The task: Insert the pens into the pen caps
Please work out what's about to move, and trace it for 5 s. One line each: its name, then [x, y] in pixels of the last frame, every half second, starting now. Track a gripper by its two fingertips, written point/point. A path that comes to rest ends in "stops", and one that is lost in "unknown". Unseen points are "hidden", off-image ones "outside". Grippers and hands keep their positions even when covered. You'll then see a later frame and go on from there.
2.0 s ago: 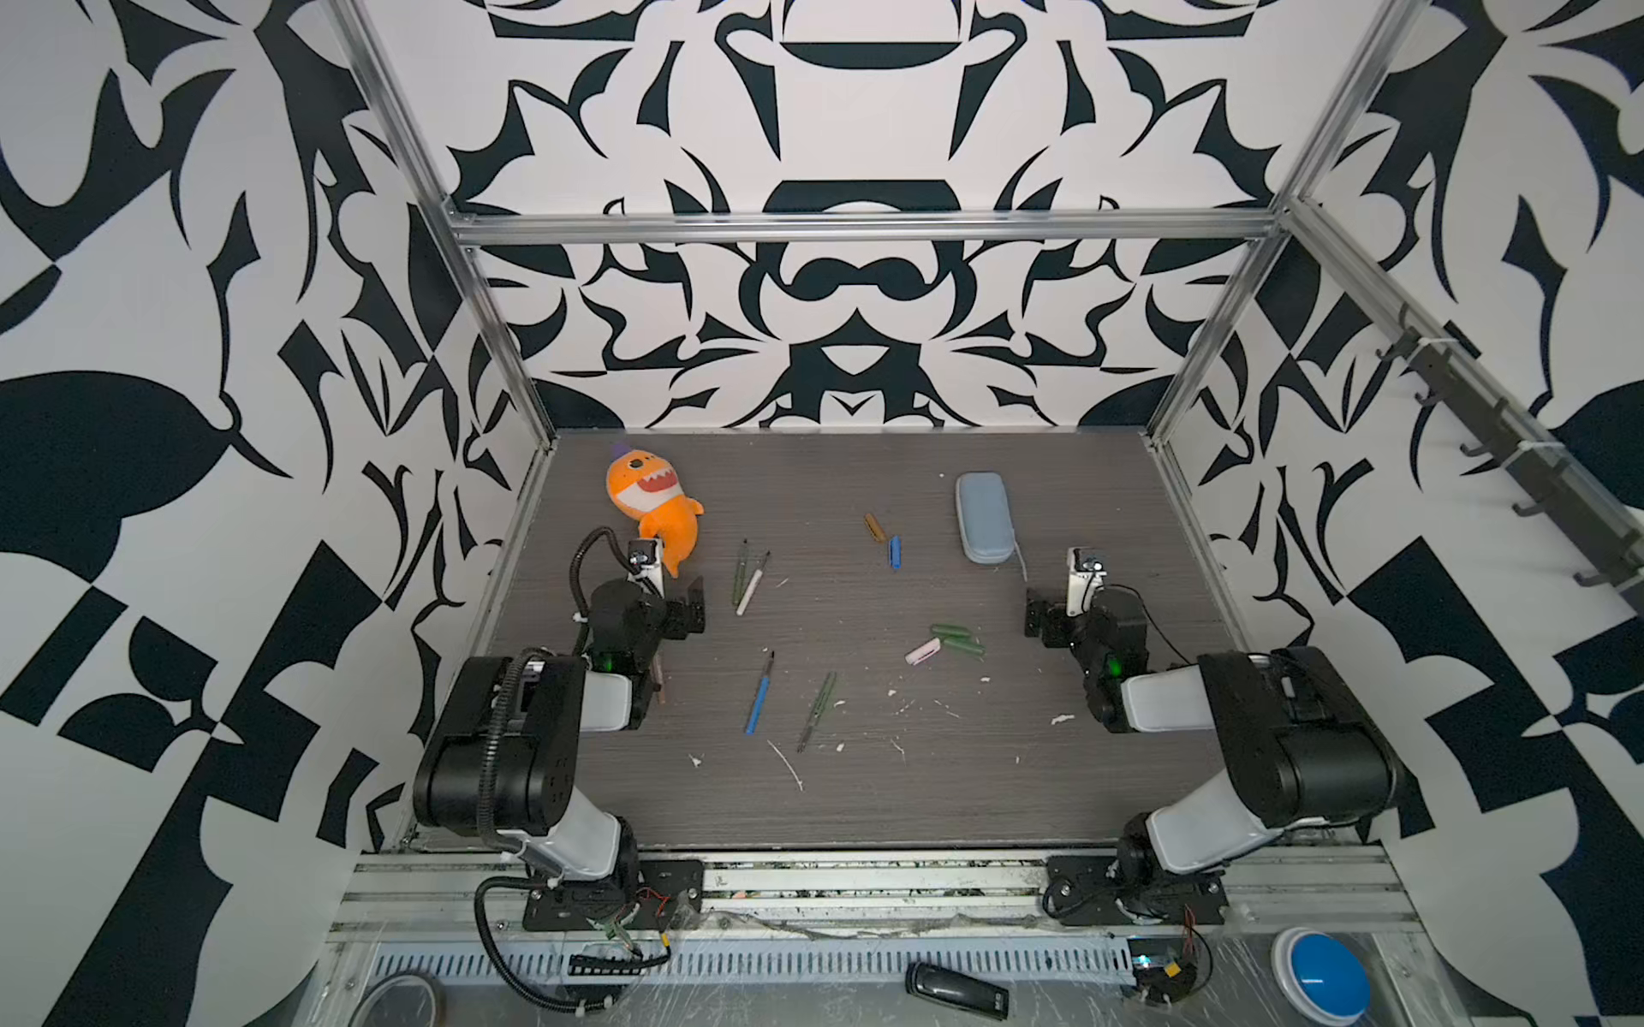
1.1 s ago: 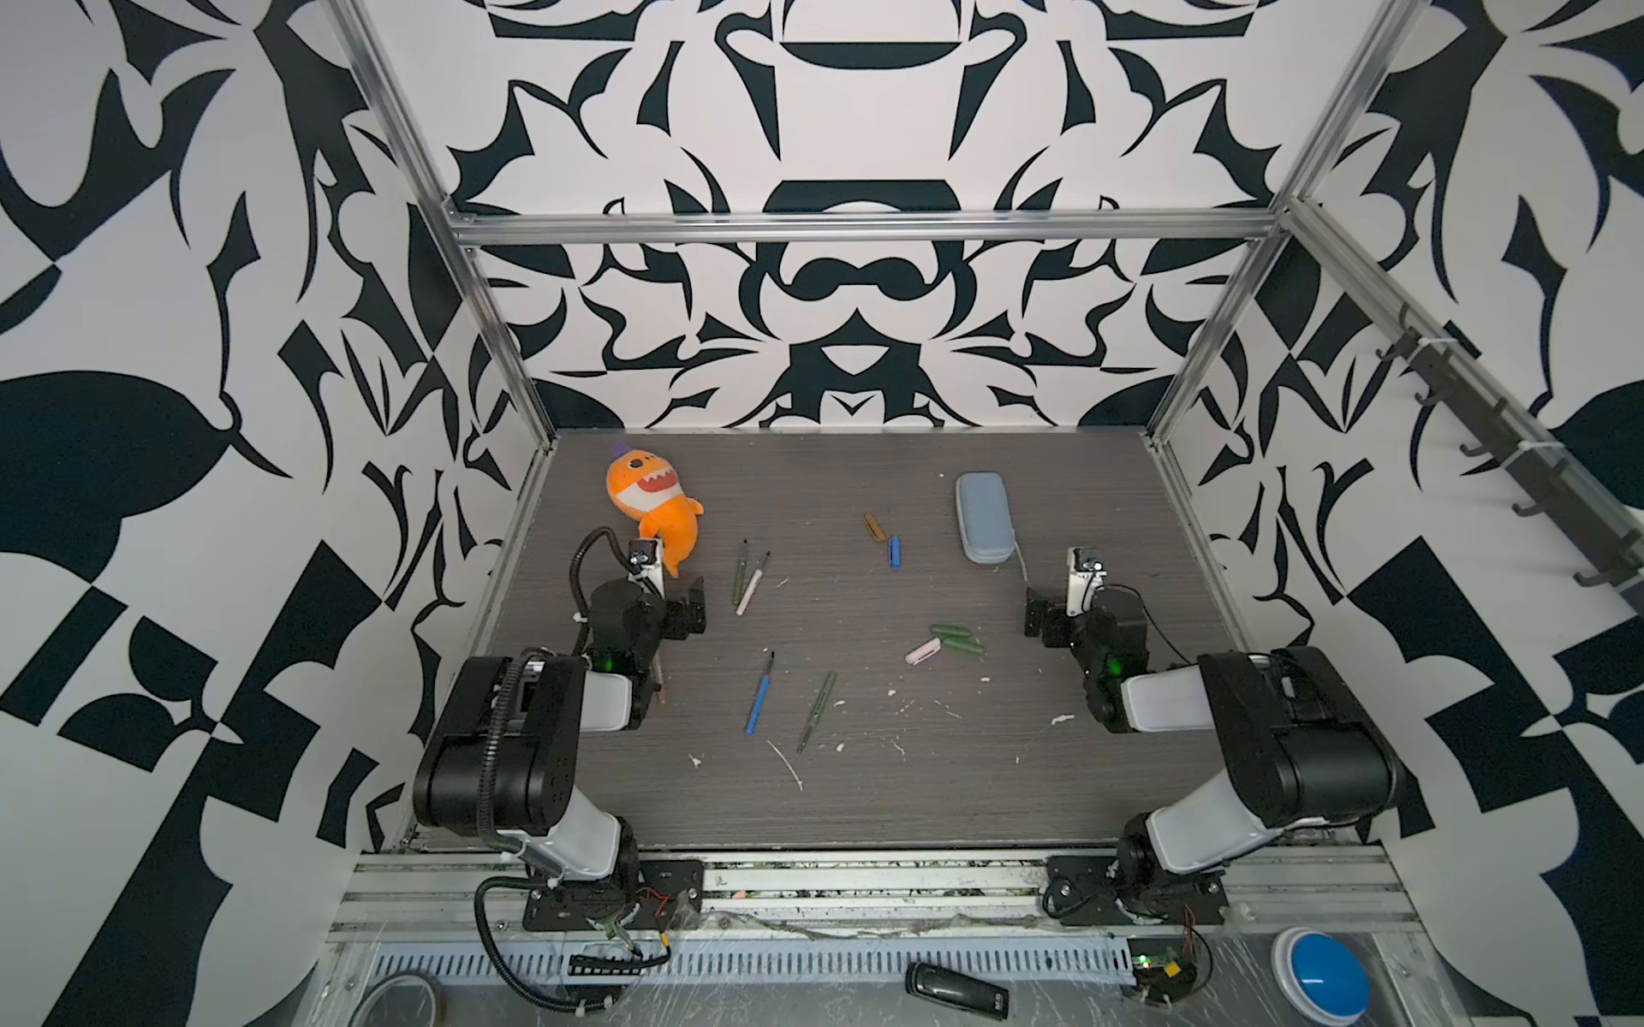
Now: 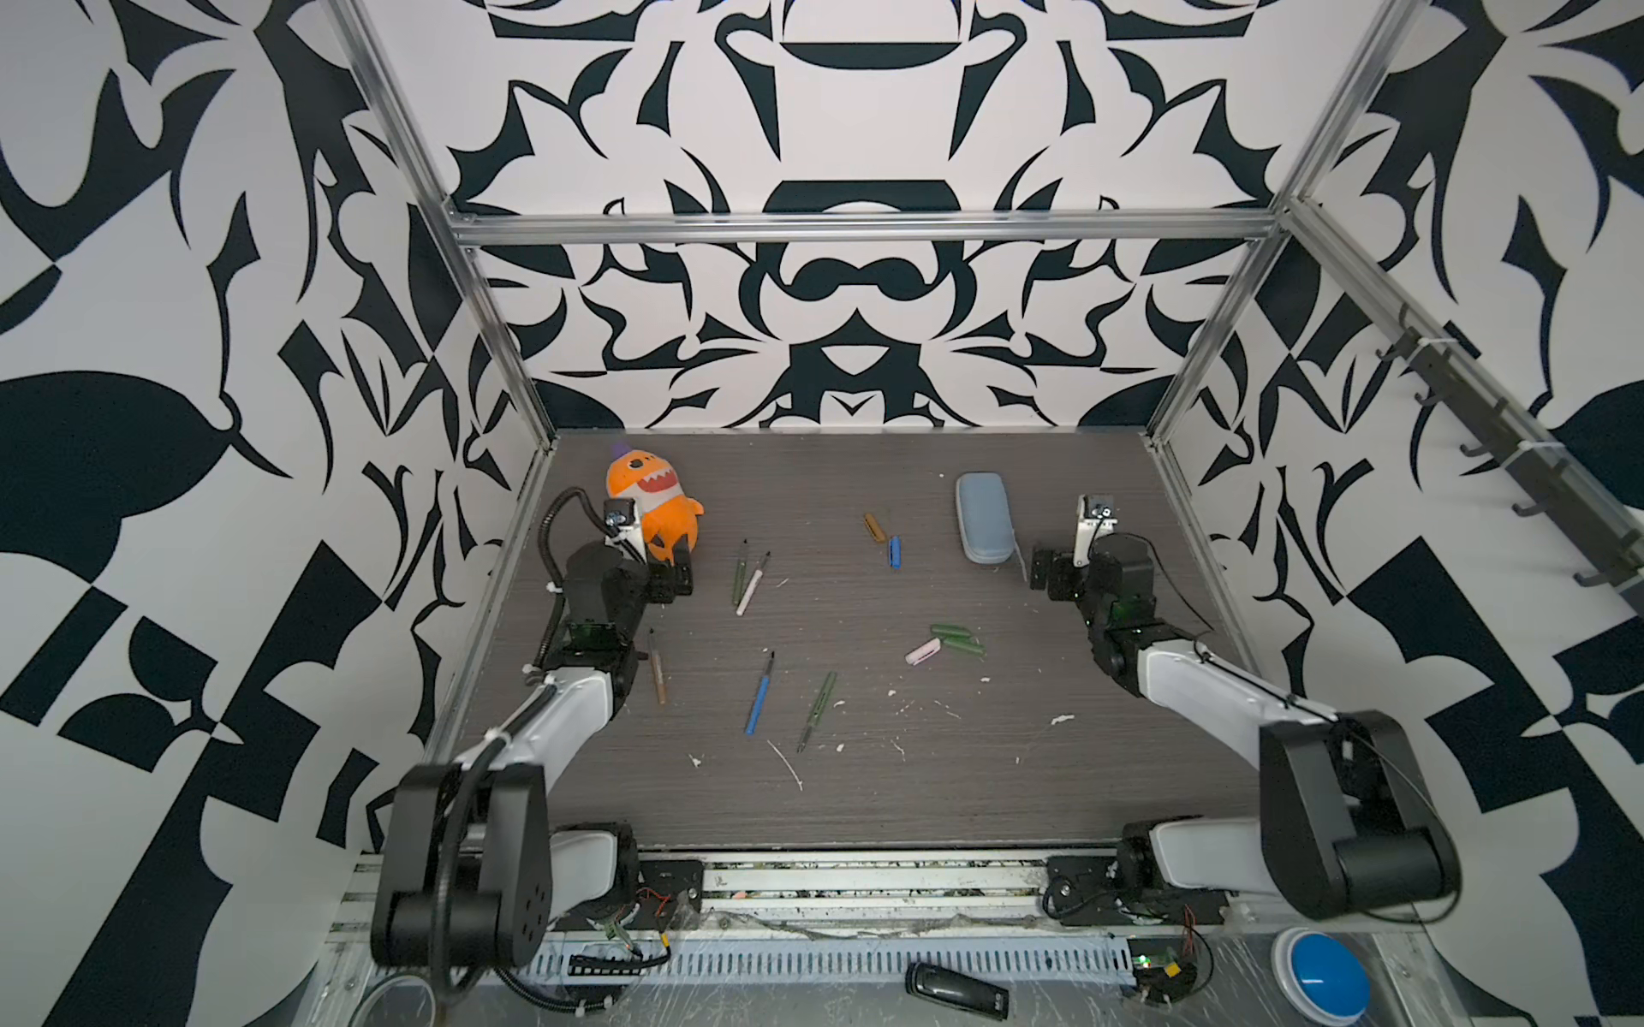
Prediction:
left gripper: [678, 549]/[689, 555] [632, 436]/[650, 478] [723, 456]/[727, 497] [724, 460]/[726, 504] stops
right gripper: [1033, 575]/[1038, 565] [1051, 552]/[1056, 524] [858, 694]/[882, 709] [823, 721]/[850, 736] [800, 740]/[828, 751] [787, 713]/[816, 723] [778, 694]/[807, 703] [767, 695]/[797, 701] [777, 694]/[811, 702] [789, 717]/[822, 727] [785, 734]/[820, 746]

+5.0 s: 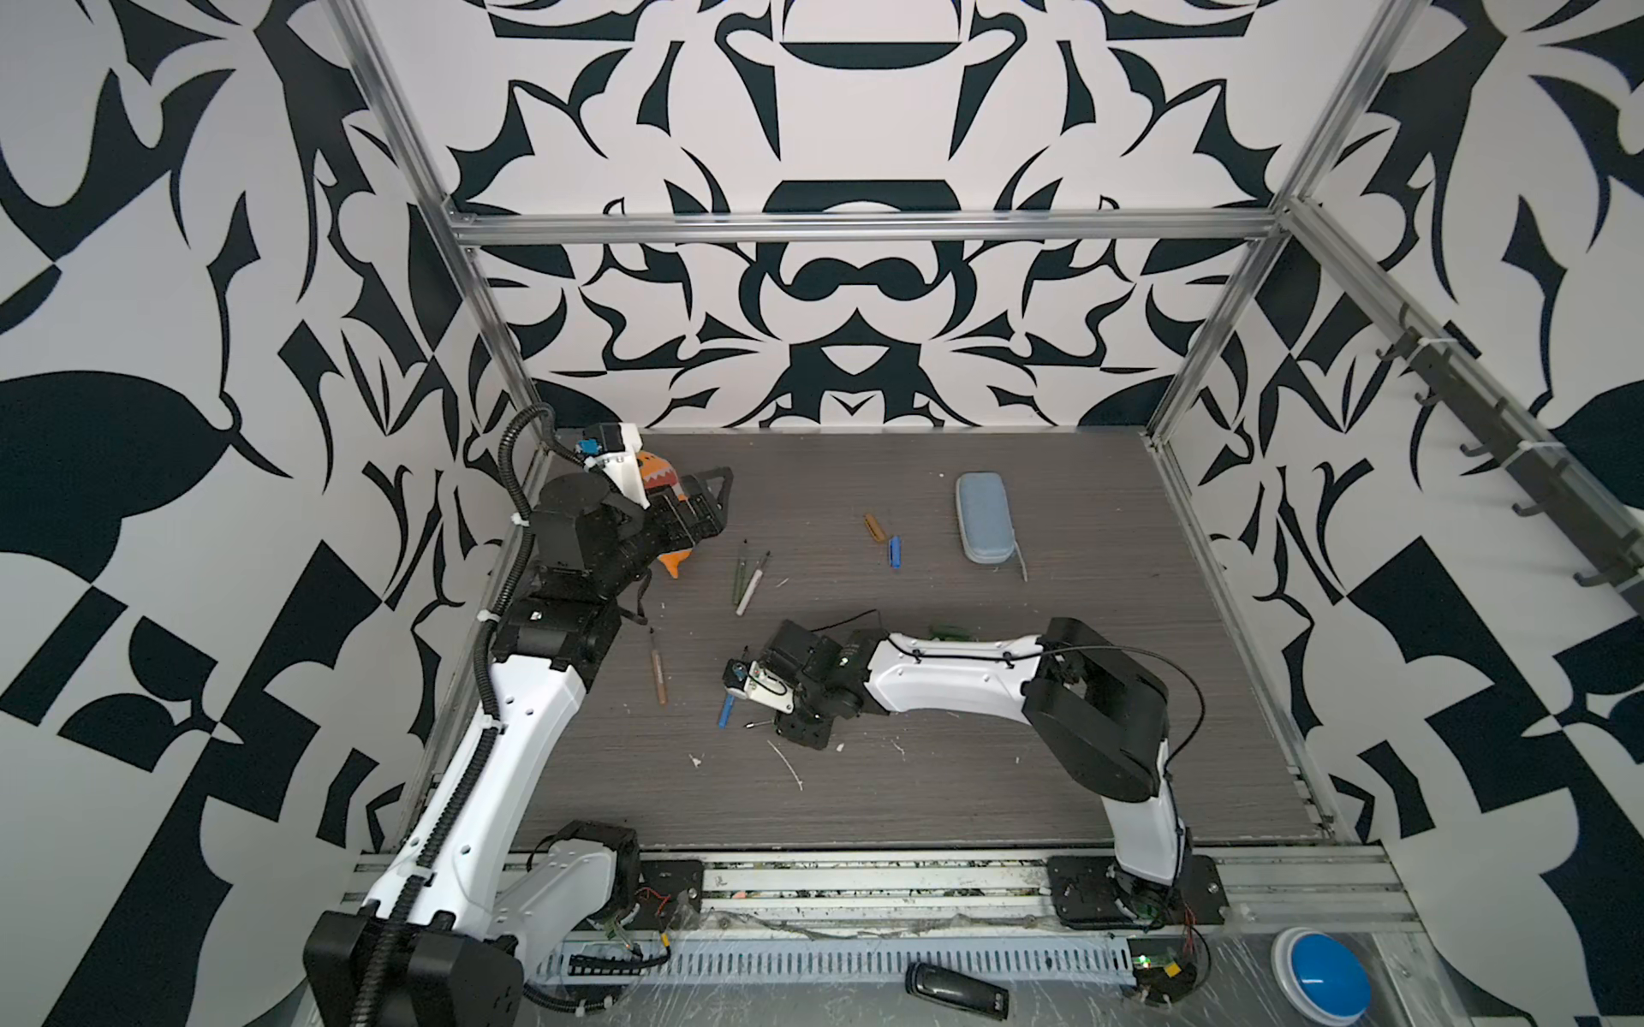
green pen: hidden hidden hidden hidden [840, 669] [853, 653] [884, 596] [907, 544] [901, 543] stops
left gripper: [727, 470]/[724, 513] [727, 470]/[724, 513] [729, 470]/[724, 513] [728, 470]/[724, 513] [730, 470]/[727, 514] [737, 472]/[732, 515] [805, 512]/[803, 540] [875, 555]/[875, 568] [884, 562]/[884, 576] [893, 568]/[893, 583] [897, 574]/[897, 586]
right gripper: [784, 734]/[819, 747] [786, 737]/[814, 747] [817, 698]/[830, 706] [820, 690]/[831, 692] [824, 673]/[836, 673] [841, 662]/[852, 662] [878, 607]/[884, 602] [907, 556]/[907, 546] [900, 555]/[900, 544] [893, 553]/[893, 543] [885, 554]/[885, 540]

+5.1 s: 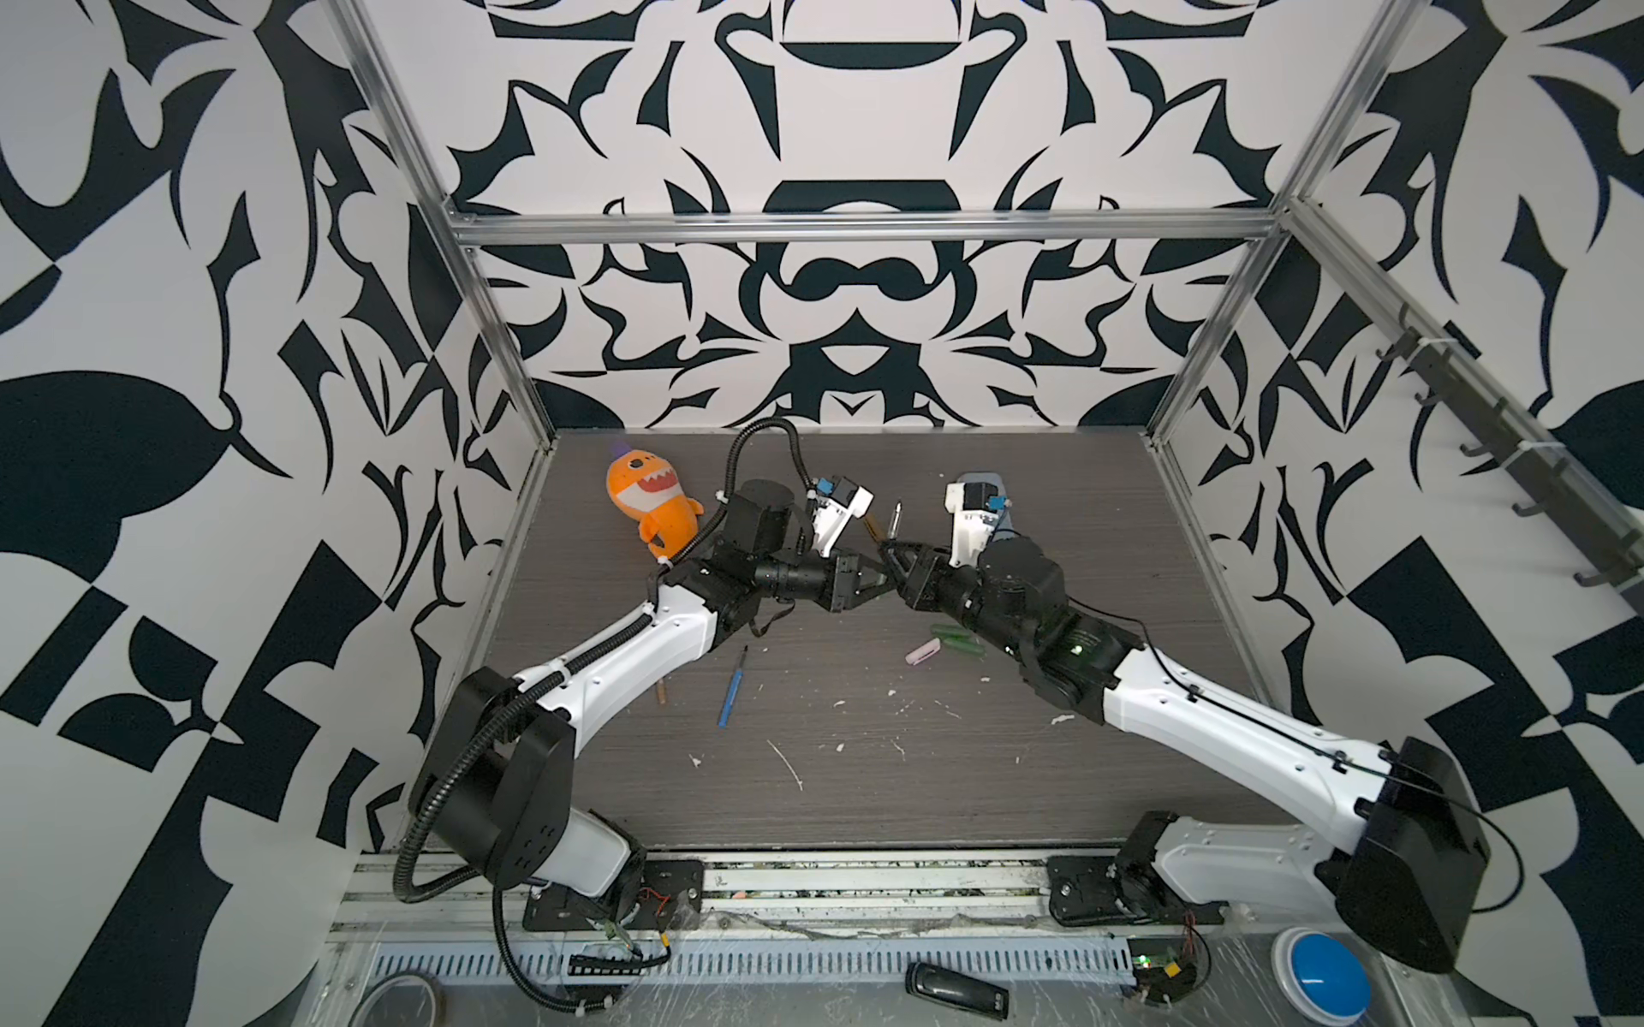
green pen: [891, 539] [871, 496] [863, 506] [884, 521] [884, 519] [884, 519] [884, 521] stops
left gripper: [896, 575]/[896, 585] [881, 531]/[881, 539] [873, 542]/[873, 549] [893, 562]/[893, 569] [891, 560]/[891, 567] [891, 560]/[891, 568] [892, 562]/[892, 570] [894, 565]/[894, 573] stops
right gripper: [884, 555]/[884, 539] [927, 544]/[927, 531] [984, 644]/[986, 624] [949, 646]/[966, 635] [947, 646]/[968, 639] [950, 651]/[974, 646] stops

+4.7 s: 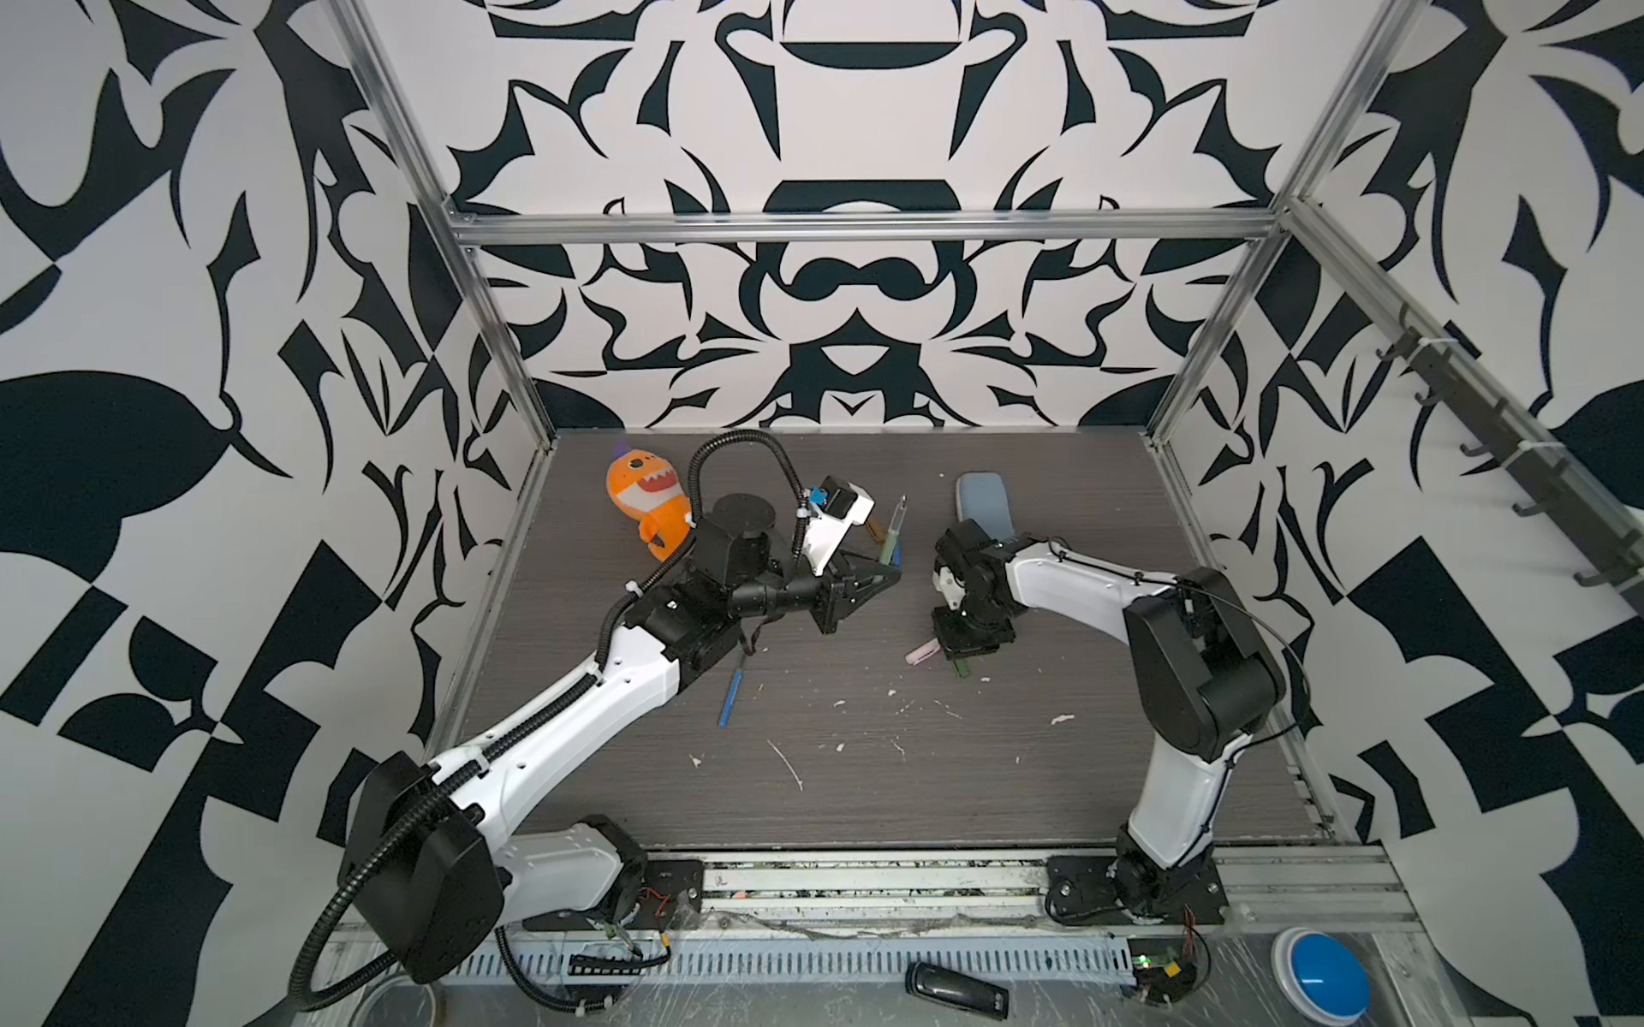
green pen cap: [958, 662] [958, 660] [967, 589] [956, 491] [926, 462] [925, 462] [920, 470] [915, 485] [915, 501] [904, 513] [895, 514]
right gripper: [948, 657]/[963, 655] [950, 655]/[963, 652] [959, 578]/[965, 571] [950, 484]/[956, 474] [923, 457]/[928, 448] [922, 457]/[927, 449] [917, 465]/[922, 457] [912, 478]/[917, 470] [912, 496]/[917, 488] [899, 512]/[904, 503] [887, 538]/[890, 528]

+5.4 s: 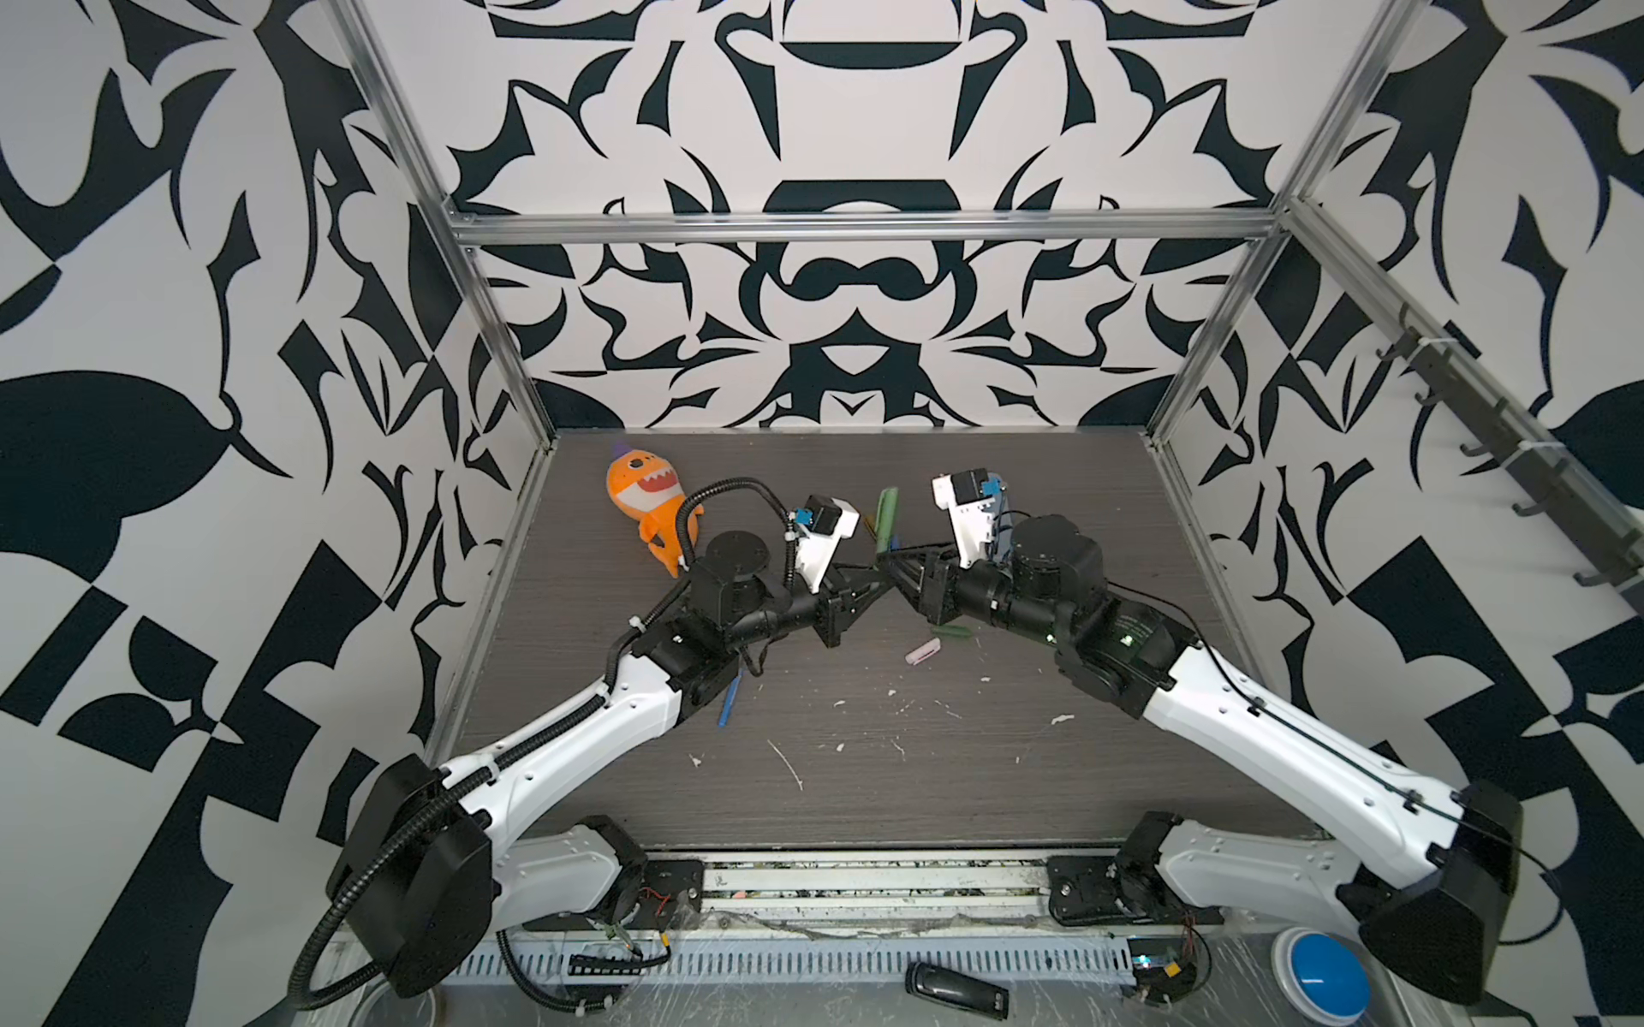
green pen: [884, 534] [884, 531] [885, 533] [890, 530] [896, 524] [903, 522] [902, 519] [880, 515] [858, 511] hidden hidden
green pen cap: [889, 508] [888, 506] [889, 507] [894, 505] [902, 501] [909, 498] [909, 493] [886, 489] [863, 485] hidden hidden
left gripper: [894, 575]/[894, 583] [895, 573]/[895, 580] [898, 574]/[898, 582] [902, 571]/[902, 579] [907, 565]/[907, 573] [911, 563]/[911, 571] [909, 560]/[909, 567] [888, 556]/[888, 564] [866, 552]/[866, 560] [836, 543]/[842, 548] [823, 555]/[833, 558]
right gripper: [879, 565]/[879, 555] [899, 530]/[912, 515] [884, 496]/[896, 483] [881, 486]/[888, 475] [894, 478]/[899, 467] [903, 482]/[909, 473] [902, 493]/[909, 483] [935, 555]/[940, 544] [968, 616]/[971, 606] [984, 613]/[987, 602] [988, 612]/[991, 602]

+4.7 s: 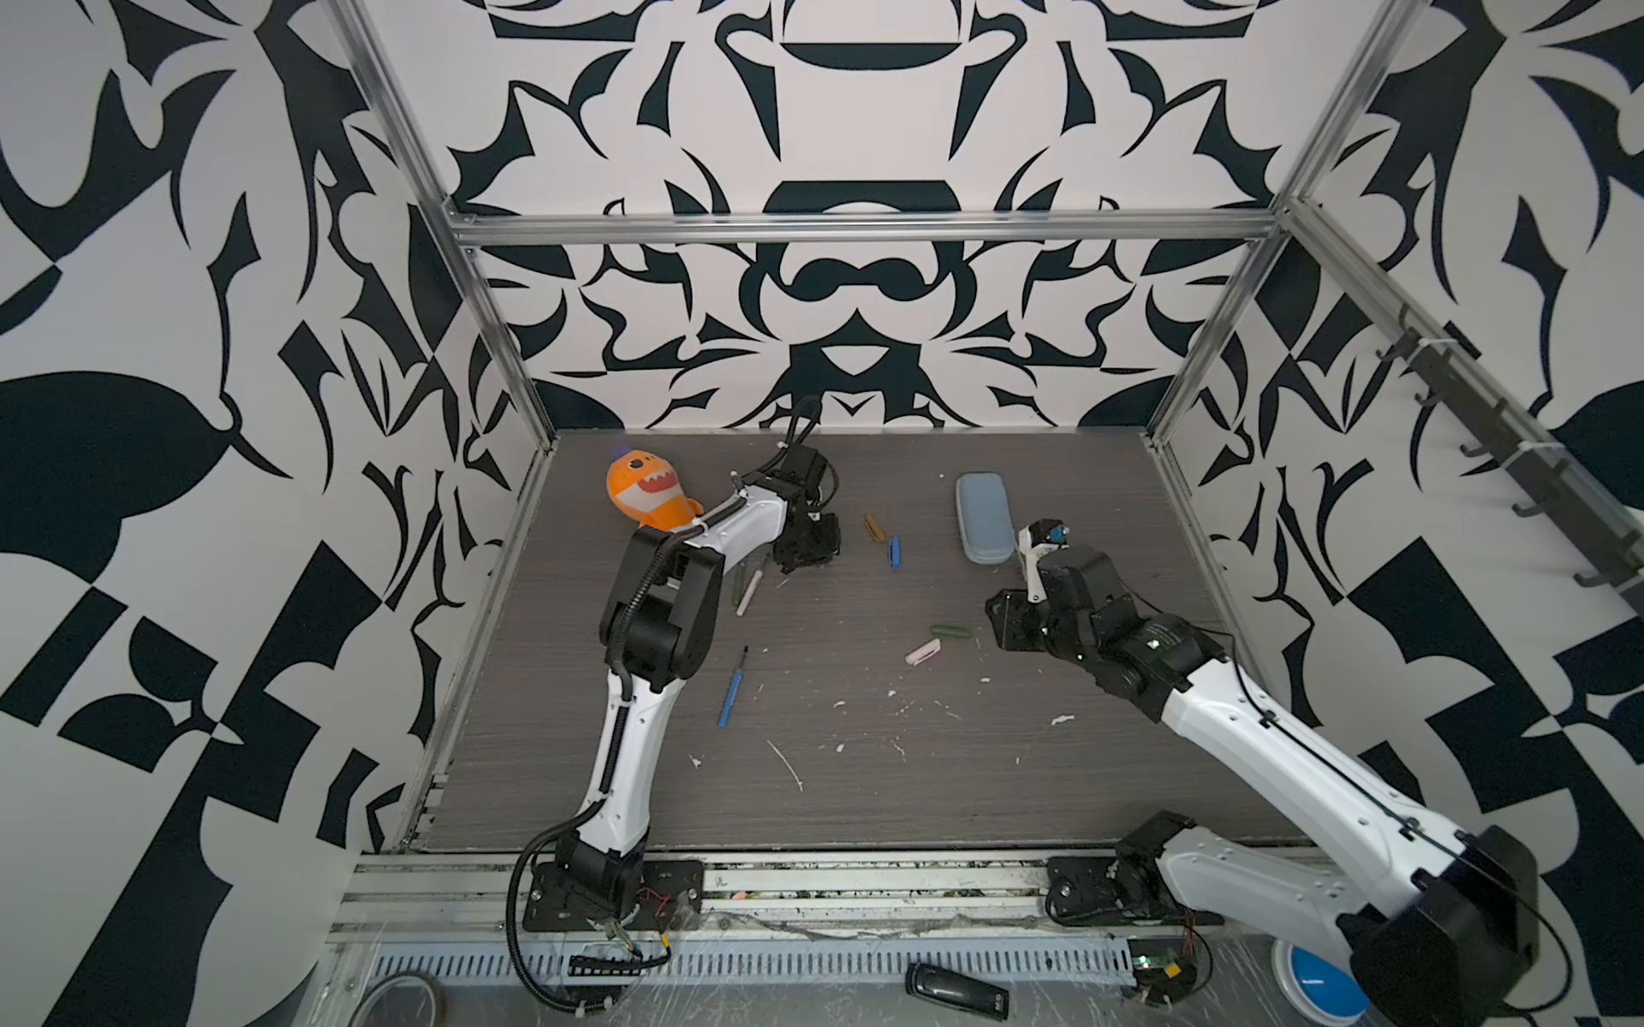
blue pen: [732, 688] [732, 688] [732, 688] [732, 688] [732, 688] [732, 688] [732, 688] [732, 686] [732, 683] hidden [844, 621]
left gripper: [825, 552]/[835, 555] [822, 557]/[832, 560] [812, 565]/[832, 567] [796, 519]/[801, 534] [670, 616]/[681, 629] [672, 646]/[691, 650] [695, 674]/[720, 676] [720, 694]/[743, 696] [731, 699]/[744, 702] [771, 682]/[777, 687] [844, 659]/[844, 667]
right gripper: [986, 614]/[989, 603] [989, 611]/[991, 601] [997, 611]/[999, 601] [1002, 632]/[1004, 621] [1010, 642]/[1012, 632] [999, 649]/[1002, 639] [993, 652]/[995, 642] [991, 652]/[994, 642] [993, 653]/[995, 643] [973, 651]/[975, 640] [898, 647]/[901, 636]

